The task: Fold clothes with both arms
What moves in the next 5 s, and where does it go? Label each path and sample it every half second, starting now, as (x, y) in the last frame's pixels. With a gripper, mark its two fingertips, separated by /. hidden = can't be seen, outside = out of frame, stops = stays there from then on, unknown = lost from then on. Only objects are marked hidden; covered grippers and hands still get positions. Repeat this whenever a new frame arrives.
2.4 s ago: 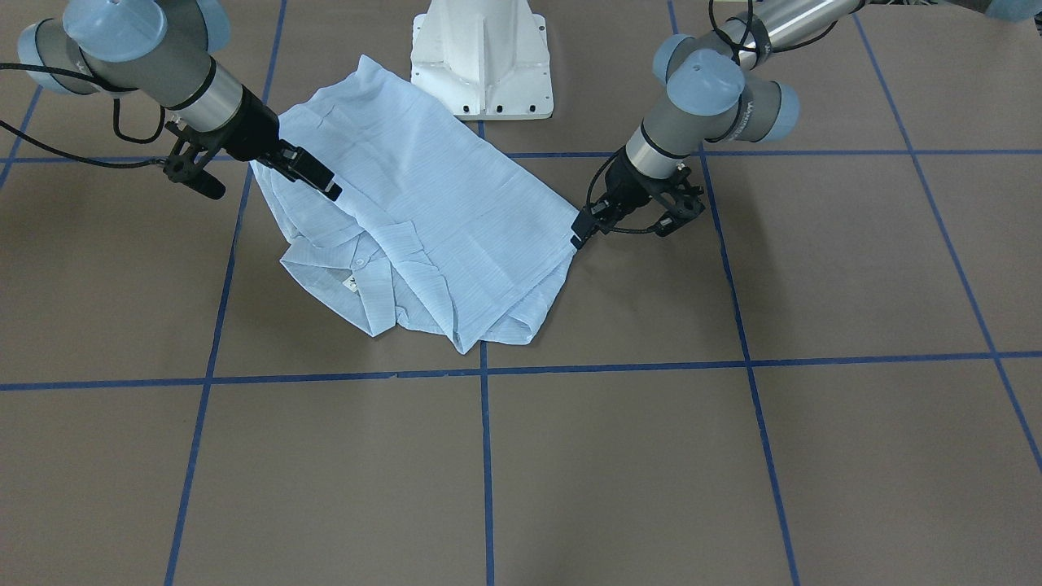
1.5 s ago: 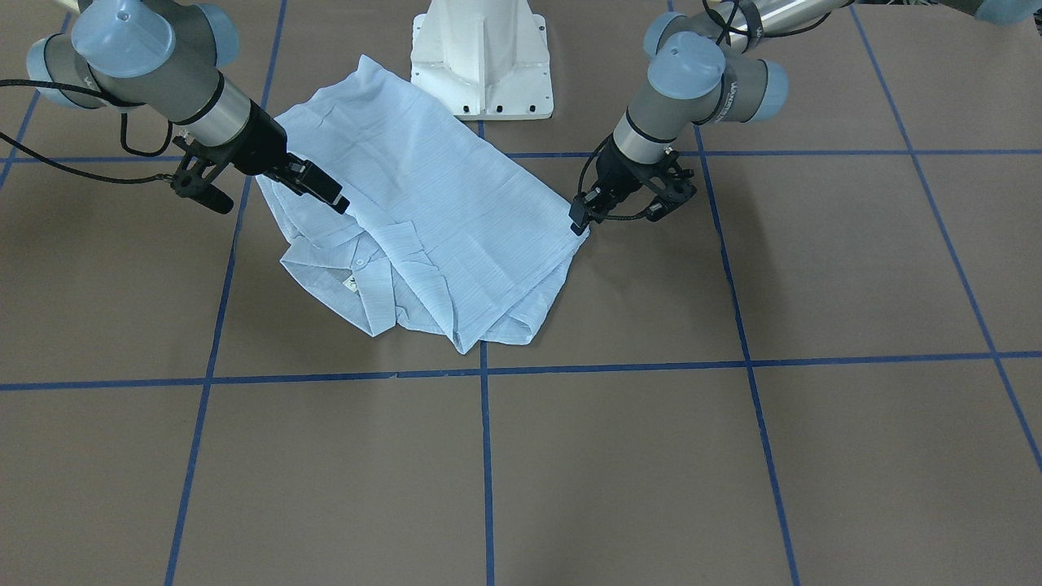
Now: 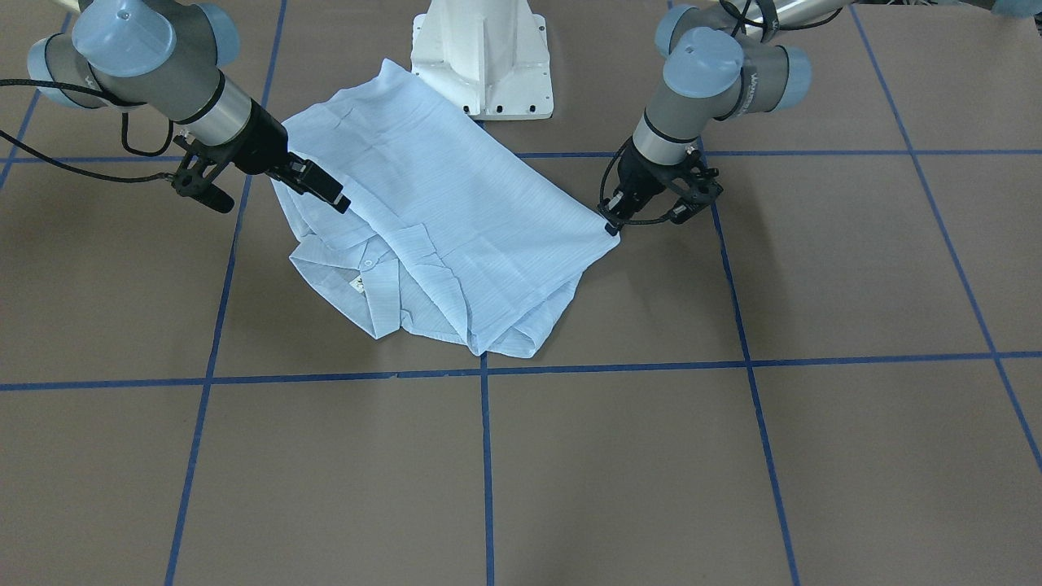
light blue shirt: (433, 216) (484, 266) (514, 296) (531, 311) (547, 327) stops
robot's left gripper: (610, 232)/(610, 232) (665, 307)/(664, 308) (697, 427)/(696, 427) (717, 436)/(698, 449) (752, 391)/(733, 401) (764, 383)/(745, 393) stops
robot's right gripper: (346, 208)/(308, 191) (349, 207)/(311, 191) (355, 209)/(317, 193) (404, 232)/(362, 218) (466, 213)/(414, 214) (487, 222)/(434, 231) (482, 224)/(431, 234) (414, 213)/(361, 223) (401, 198)/(346, 205) (443, 174)/(393, 171) (463, 162)/(425, 147)

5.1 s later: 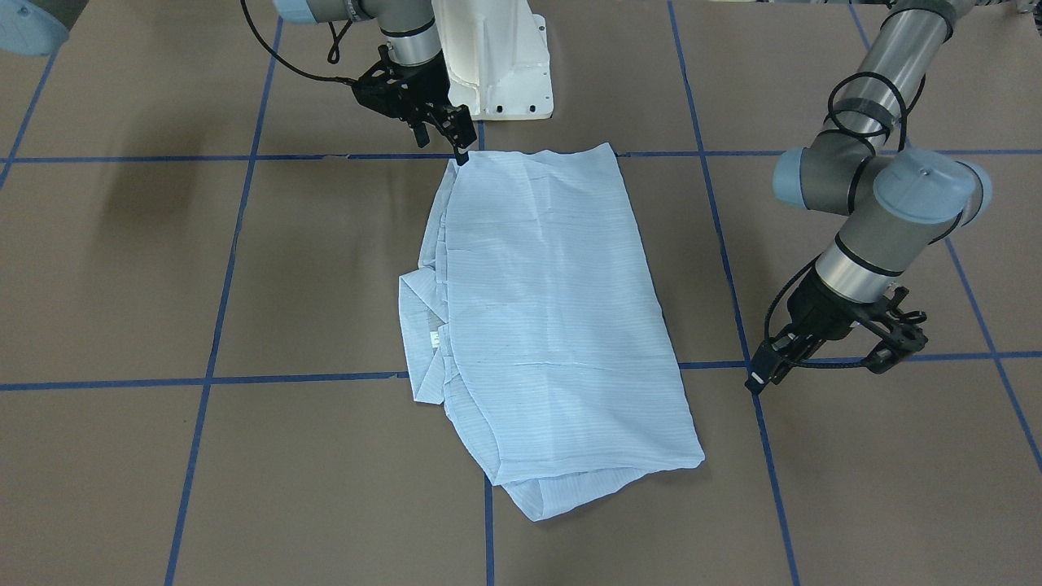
robot's left gripper: (770, 381)/(751, 390) (772, 376)/(753, 386) (773, 376)/(754, 386) (772, 376)/(753, 385) (772, 376)/(753, 385) (772, 376)/(753, 385) (773, 375)/(754, 384) (770, 367)/(753, 377) (742, 280)/(732, 291) (657, 198)/(652, 211) (620, 161)/(614, 176)
robot's right gripper: (463, 164)/(427, 147) (476, 173)/(444, 153) (477, 173)/(446, 153) (475, 176)/(445, 156) (473, 175)/(449, 160) (469, 174)/(454, 164) (464, 169)/(463, 168) (466, 162)/(466, 162) (462, 155)/(462, 155) stops

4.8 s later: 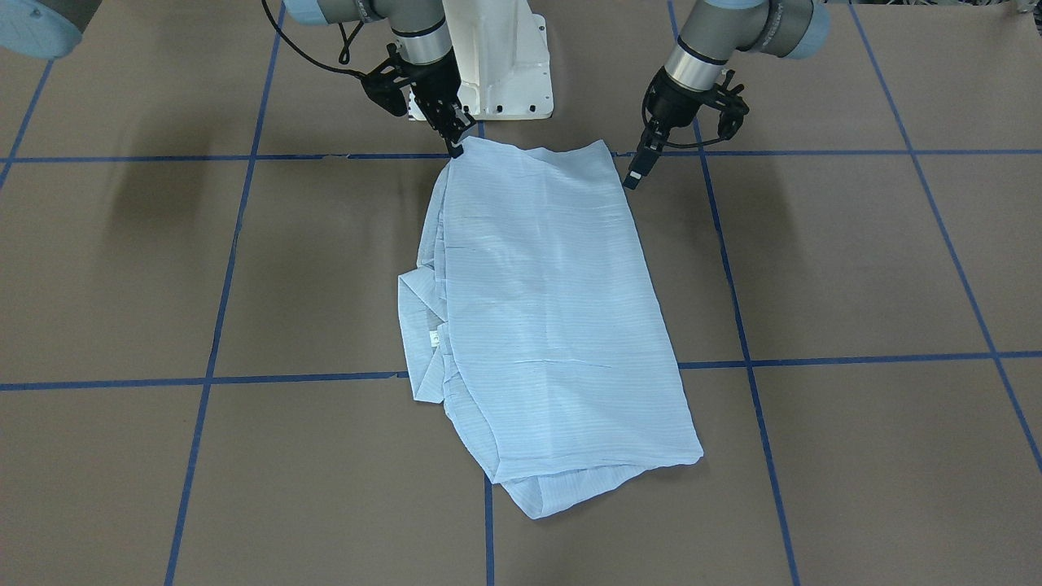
light blue shirt: (549, 326) (549, 326) (549, 326) (549, 326) (547, 321) (543, 307) (538, 292) (528, 267) (526, 268) (528, 282) (536, 320)
robot's left gripper: (633, 174)/(628, 188) (611, 152)/(605, 168) (608, 147)/(602, 162) (599, 147)/(594, 159) (596, 150)/(596, 150) (585, 116)/(585, 116) (589, 94)/(589, 94) (588, 74)/(588, 74) (578, 74)/(578, 74) (596, 134)/(596, 134) (622, 220)/(622, 220)
robot's right gripper: (458, 156)/(457, 155) (458, 157)/(457, 156) (458, 157)/(457, 157) (458, 157)/(457, 157) (456, 157)/(456, 157) (453, 140)/(452, 140) (446, 125)/(445, 125) (434, 100)/(434, 99) (432, 102)/(432, 102) (437, 175)/(437, 174) (455, 258)/(455, 257)

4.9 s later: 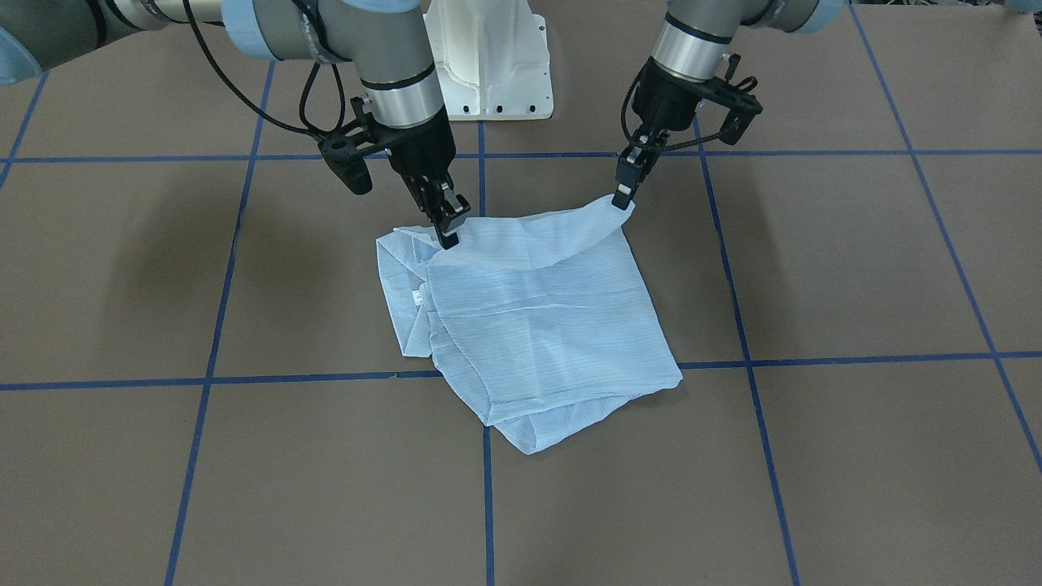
light blue shirt: (536, 319) (538, 327) (542, 335) stops
robot's left gripper: (620, 207)/(620, 207) (635, 278)/(635, 278) (654, 341)/(654, 341) (669, 373)/(669, 373) (684, 387)/(677, 395) (707, 387)/(690, 402) (767, 372)/(739, 377) (898, 343)/(841, 331) (1003, 317)/(940, 293) outside/(1009, 268) outside/(1023, 258)
robot's right gripper: (451, 244)/(450, 244) (478, 322)/(477, 322) (494, 373)/(493, 373) (496, 403)/(495, 402) (508, 434)/(493, 419) (496, 458)/(449, 419) (384, 442)/(330, 413) (242, 374)/(176, 364) (104, 308)/(28, 309) outside outside

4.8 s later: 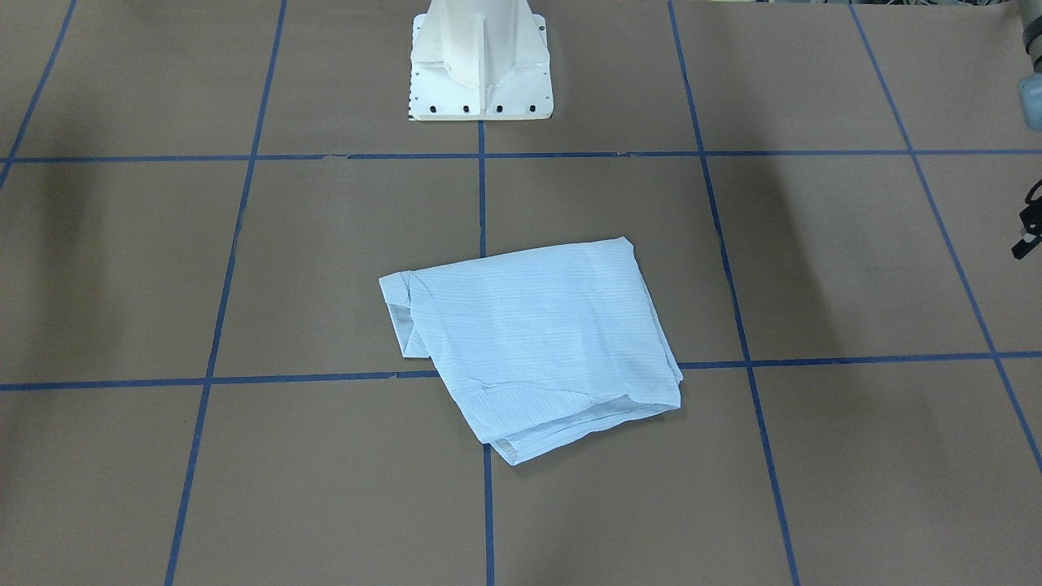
robot's left gripper: outside/(1017, 257) outside/(1024, 256) outside/(1018, 230) outside/(1017, 220) outside/(1016, 217) outside/(1004, 209) stops

